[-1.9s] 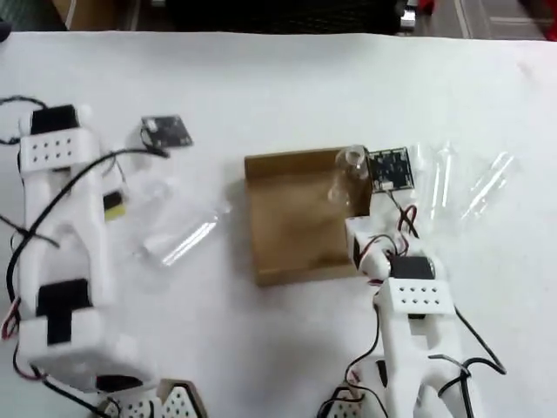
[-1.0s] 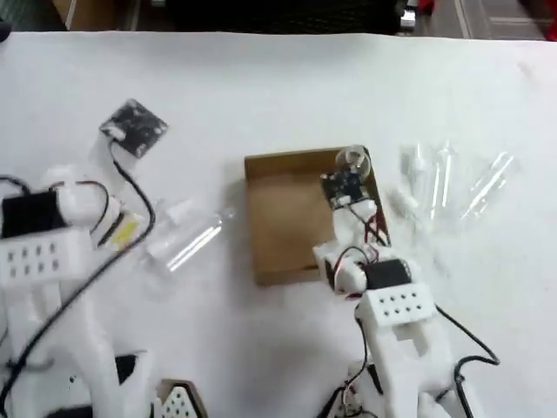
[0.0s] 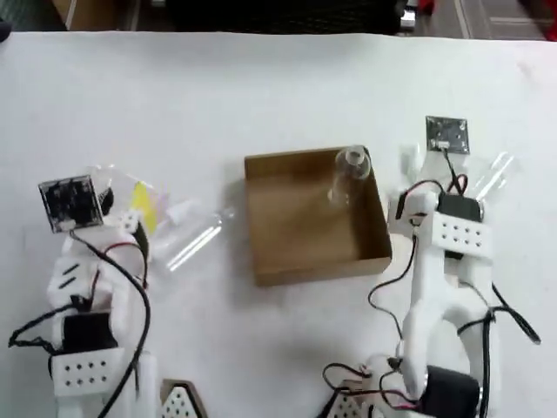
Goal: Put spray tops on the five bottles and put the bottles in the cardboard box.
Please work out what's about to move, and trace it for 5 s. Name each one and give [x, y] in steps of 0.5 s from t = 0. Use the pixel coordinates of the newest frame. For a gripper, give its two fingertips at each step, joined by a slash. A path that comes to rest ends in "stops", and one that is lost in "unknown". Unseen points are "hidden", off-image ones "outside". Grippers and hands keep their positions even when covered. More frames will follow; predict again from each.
cardboard box: [313, 215] [306, 213] [298, 212] [289, 210] stops
clear plastic bottle: [349, 177] [342, 177] [336, 177] [330, 177] [327, 178] [327, 178] [327, 178] [327, 178] [327, 178] [329, 177] [332, 175]
clear plastic bottle: [191, 240] [190, 240] [186, 239] [182, 237] stops
right gripper: [415, 197]/[435, 199] [390, 201]/[413, 200] [379, 201]/[407, 198] [372, 201]/[405, 196] [358, 189]/[391, 183] [340, 169]/[371, 164] [322, 150]/[350, 145] [327, 155]/[352, 150] [330, 157]/[352, 152] [334, 154]/[354, 150] [342, 148]/[361, 145]

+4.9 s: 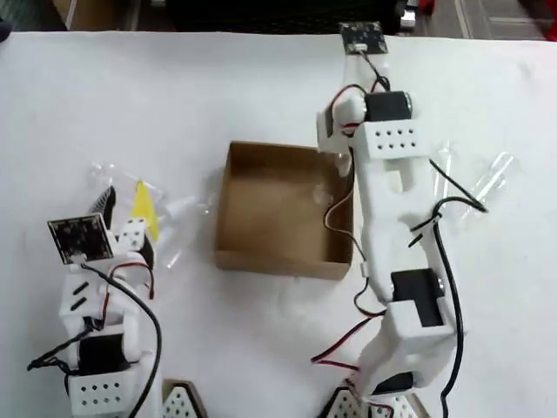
left gripper: [141, 180]/[112, 185] [141, 180]/[112, 185] [144, 181]/[115, 185] [146, 181]/[117, 185] [146, 181]/[117, 185] [146, 181]/[117, 185] [146, 181]/[117, 185] [146, 181]/[117, 185] [146, 181]/[117, 185] [153, 186]/[125, 184] [162, 191]/[134, 184]
right gripper: [341, 148]/[360, 145] [346, 146]/[366, 145] [347, 148]/[367, 146] [347, 150]/[369, 148] [345, 153]/[373, 150] [340, 153]/[373, 150] [336, 148]/[370, 144] [332, 141]/[368, 137] [327, 134]/[366, 131] [348, 147]/[379, 144] [370, 168]/[391, 168]

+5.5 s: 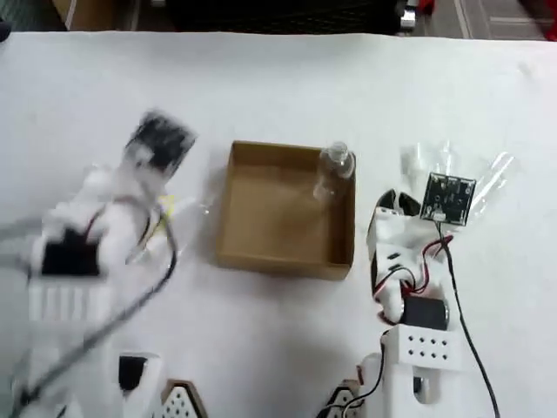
white spray top: [174, 209] [174, 209] [174, 209] [174, 209] [174, 213] hidden hidden hidden [245, 118] [267, 125] [278, 116]
left gripper: [171, 197]/[143, 183] [195, 189]/[168, 172] [194, 195]/[167, 180] [187, 207]/[161, 192] [186, 215]/[165, 202] [197, 169]/[175, 160] [212, 110]/[188, 105] [235, 72]/[210, 66] [274, 79]/[241, 72] [300, 87]/[264, 77] [312, 77]/[279, 66]

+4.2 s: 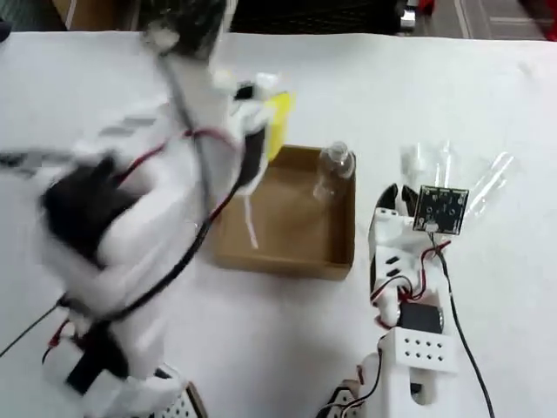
white spray top: [261, 131] [272, 121] [282, 112] [301, 101] [342, 89] [349, 94] [355, 109] [355, 121] [351, 134] [342, 149] [338, 154]
left gripper: [292, 92]/[255, 84] [305, 83]/[270, 72] [317, 74]/[285, 61] [336, 64]/[307, 51] [373, 58]/[348, 47] [378, 66]/[355, 56] [386, 87]/[364, 75] [387, 100]/[366, 87] [344, 113]/[325, 101] [233, 126]/[222, 117] [187, 179]/[172, 165]

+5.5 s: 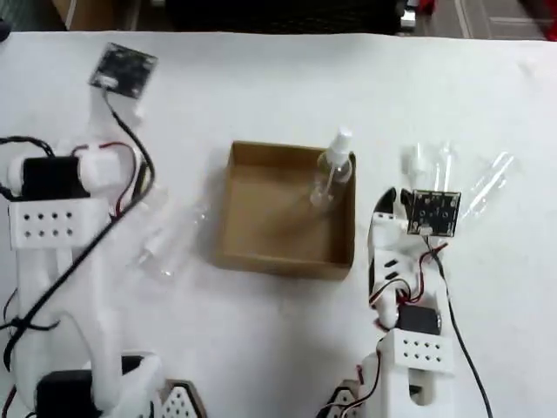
left gripper: [143, 174]/[122, 165] [141, 190]/[119, 181] [190, 215]/[171, 201] [211, 218]/[191, 200] [212, 206]/[190, 190] [215, 202]/[191, 187] [220, 208]/[197, 193] [217, 205]/[198, 193] [214, 204]/[198, 194] [209, 208]/[188, 194] [210, 209]/[184, 192]

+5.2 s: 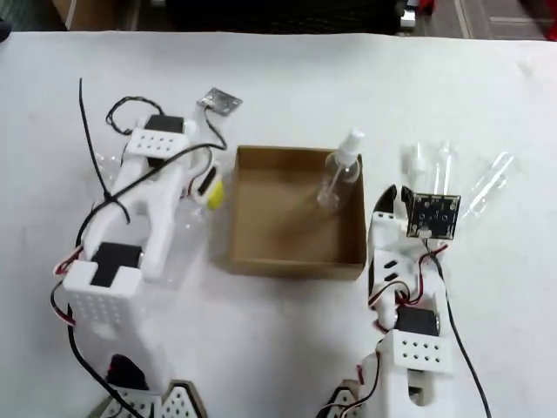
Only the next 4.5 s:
left gripper: [213, 208]/[187, 192] [212, 222]/[188, 206] [213, 219]/[191, 206] [211, 214]/[191, 202] [207, 208]/[188, 197] [209, 211]/[186, 200] [207, 212]/[186, 201] [202, 212]/[186, 202] [200, 216]/[184, 204] [195, 215]/[182, 203]

